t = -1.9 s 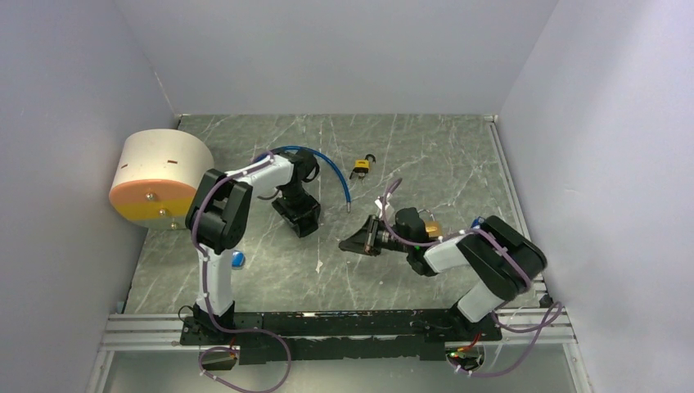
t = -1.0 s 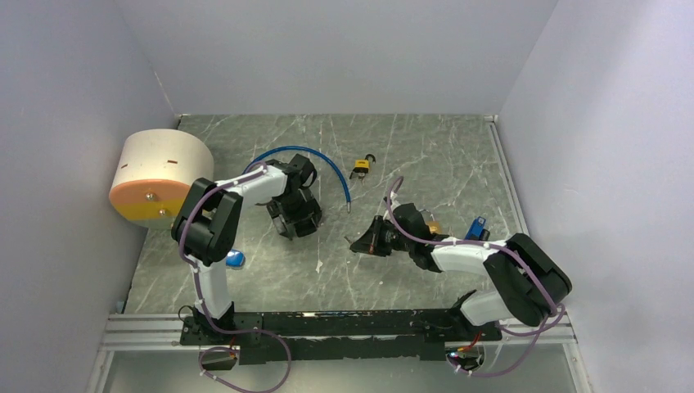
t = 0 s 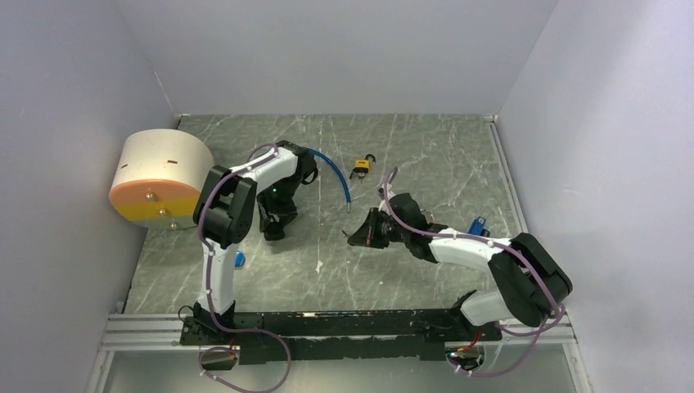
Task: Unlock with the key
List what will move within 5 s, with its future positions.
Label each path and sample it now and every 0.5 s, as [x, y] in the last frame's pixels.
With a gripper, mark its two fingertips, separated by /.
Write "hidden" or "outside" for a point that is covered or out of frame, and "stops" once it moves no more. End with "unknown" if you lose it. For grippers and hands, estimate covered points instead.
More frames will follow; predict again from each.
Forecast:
black padlock: [273, 227] [283, 223] [286, 215] [287, 210] [287, 210] [287, 210] [288, 209] [288, 207] stops
black-headed key: [348, 237] [332, 236] [315, 235] [308, 230] [304, 226] [302, 226] [302, 225] [302, 223] [302, 219] stops
robot's left gripper: [263, 230]/[278, 229] [274, 228]/[290, 224] [282, 220]/[297, 211] [282, 217]/[297, 208] [284, 217]/[298, 207] [283, 218]/[298, 208] [284, 216]/[298, 207] [285, 216]/[299, 206] [286, 211]/[298, 201] stops
robot's right gripper: [350, 240]/[350, 240] [331, 236]/[332, 237] [313, 237]/[313, 238] [307, 233]/[307, 233] [303, 229]/[303, 229] [300, 228]/[300, 229] [302, 226]/[302, 227] [302, 225]/[302, 225] [301, 220]/[302, 220] stops

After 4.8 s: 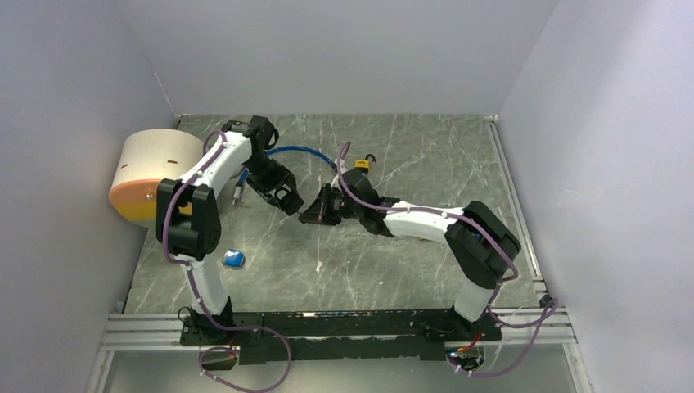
black padlock: [288, 201] [289, 204] [292, 210] [296, 218] [300, 223] [299, 226] [287, 227] [278, 227] [290, 232] stops
black-headed key: [301, 216] [302, 217] [306, 222] [312, 230] [317, 231] [316, 234] [322, 233] [329, 233] [331, 242] [329, 241] [326, 232]
robot's left gripper: [285, 209]/[297, 197] [285, 212]/[297, 201] [286, 214]/[298, 202] [291, 229]/[303, 218] [294, 231]/[306, 220] [292, 233]/[304, 223] [270, 236]/[282, 226] [271, 232]/[286, 225] [279, 241]/[302, 230] [277, 219]/[303, 204] [307, 211]/[319, 202]
robot's right gripper: [302, 218]/[302, 218] [301, 217]/[302, 218] [303, 218]/[303, 218] [313, 233]/[313, 233] [317, 233]/[317, 233] [316, 234]/[316, 235] [320, 224]/[320, 225] [330, 235]/[330, 235] [330, 241]/[331, 241] [330, 244]/[331, 243] [328, 235]/[328, 235]

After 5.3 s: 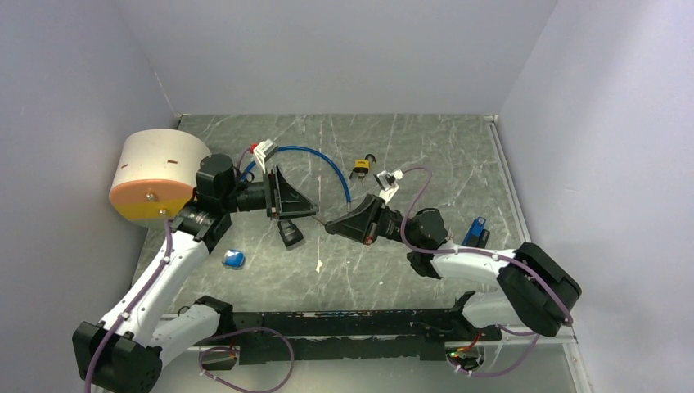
black-headed key: [324, 224] [323, 217] [326, 219] [323, 222] [323, 223] [323, 223] [330, 237] [330, 243] [330, 249] [328, 251] [321, 255]
robot's left gripper: [315, 210]/[318, 207] [316, 210]/[316, 210] [318, 209]/[318, 209] [316, 212]/[316, 212] [316, 213]/[316, 213] [316, 209]/[317, 209] [270, 210]/[297, 197] [272, 229]/[299, 218] [276, 233]/[303, 221] [281, 238]/[297, 231] [282, 237]/[298, 232]
robot's right gripper: [326, 225]/[326, 225] [324, 217]/[323, 217] [327, 215]/[325, 214] [326, 223]/[326, 221] [324, 228]/[324, 228] [323, 226]/[322, 226] [329, 238]/[329, 238] [328, 248]/[328, 248] [328, 251]/[328, 251] [326, 253]/[326, 253] [319, 259]/[319, 259]

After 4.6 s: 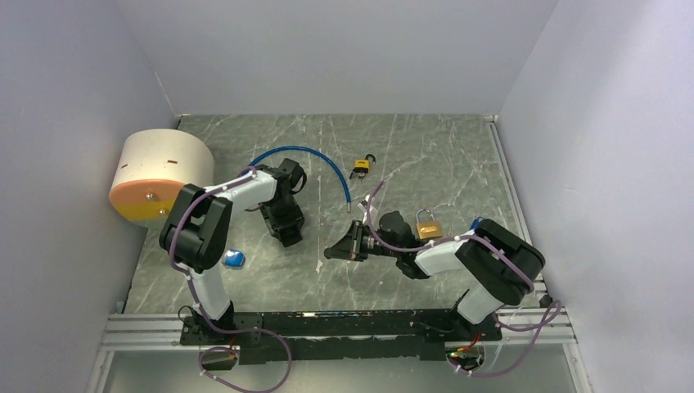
black padlock: [290, 232] [277, 230] [276, 228] [284, 226] [292, 226] [293, 226] [295, 225] [296, 224] [298, 223] [298, 219] [302, 212]
black-headed key: [327, 252] [318, 256] [310, 256] [304, 255] [303, 251] [303, 248] [303, 246] [304, 244] [305, 241] [304, 235] [308, 226]
robot's left gripper: [282, 238]/[297, 232] [277, 235]/[293, 230] [259, 226]/[274, 226] [275, 231]/[292, 228] [284, 233]/[301, 227] [286, 232]/[302, 226] [286, 232]/[303, 226] [288, 232]/[304, 225] [291, 229]/[308, 222] [292, 227]/[308, 220] [293, 223]/[309, 214]
robot's right gripper: [325, 254]/[325, 254] [317, 261]/[317, 261] [308, 260]/[309, 260] [302, 257]/[302, 257] [300, 255]/[300, 255] [301, 250]/[301, 250] [301, 249]/[301, 250] [300, 249]/[300, 249] [303, 243]/[303, 243] [303, 239]/[303, 239] [301, 230]/[302, 230]

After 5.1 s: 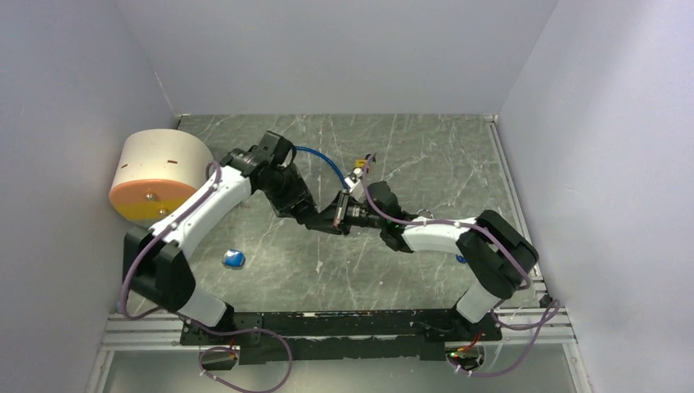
black padlock: [304, 210] [319, 197] [334, 190] [338, 197] [339, 199] [319, 204] [286, 212] stops
black-headed key: [310, 224] [318, 218] [324, 217] [325, 221] [325, 221] [310, 224] [289, 228] [293, 231] stops
small silver keys on a ring: hidden hidden [446, 242] [446, 242] [446, 242] [446, 242] [446, 242] [446, 242] [446, 242] [448, 234] [447, 223]
robot's left gripper: [299, 216]/[314, 206] [323, 189]/[333, 180] [333, 194]/[341, 198] [343, 197]/[346, 206] [341, 201]/[343, 211] [314, 197]/[327, 200] [281, 221]/[296, 218] [282, 220]/[304, 216] [285, 201]/[311, 194] [297, 202]/[321, 196] [313, 201]/[331, 189]
robot's right gripper: [307, 223]/[307, 223] [323, 204]/[323, 205] [360, 193]/[369, 190] [348, 176]/[363, 179] [357, 190]/[365, 191] [372, 195]/[393, 193] [423, 211]/[444, 219] [444, 222]/[459, 231] [447, 235]/[457, 240] [450, 232]/[452, 232] [456, 212]/[457, 212]

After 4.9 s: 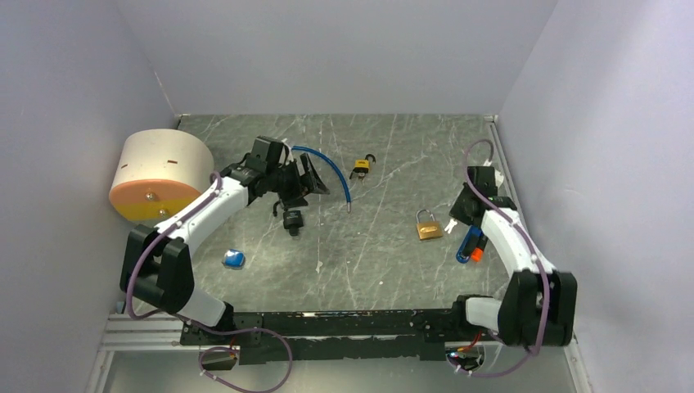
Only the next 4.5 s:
small silver keys on a ring: [450, 226] [423, 222] [393, 226] [387, 225] [383, 219] [376, 216] [374, 218] [376, 218] [377, 213] [377, 227]
robot's left gripper: [308, 202]/[328, 192] [353, 196]/[368, 186] [380, 203]/[392, 192] [389, 209]/[395, 206] [371, 221]/[386, 213] [372, 212]/[378, 223] [377, 221]/[377, 221] [379, 212]/[379, 212] [380, 211]/[380, 211] [355, 189]/[368, 203]
robot's right gripper: [457, 216]/[458, 216] [428, 208]/[428, 208] [396, 218]/[396, 218] [390, 217]/[390, 217] [388, 217]/[388, 217] [377, 209]/[377, 209] [374, 210]/[376, 210] [376, 220]/[382, 217] [377, 216]/[377, 216] [376, 224]/[377, 224]

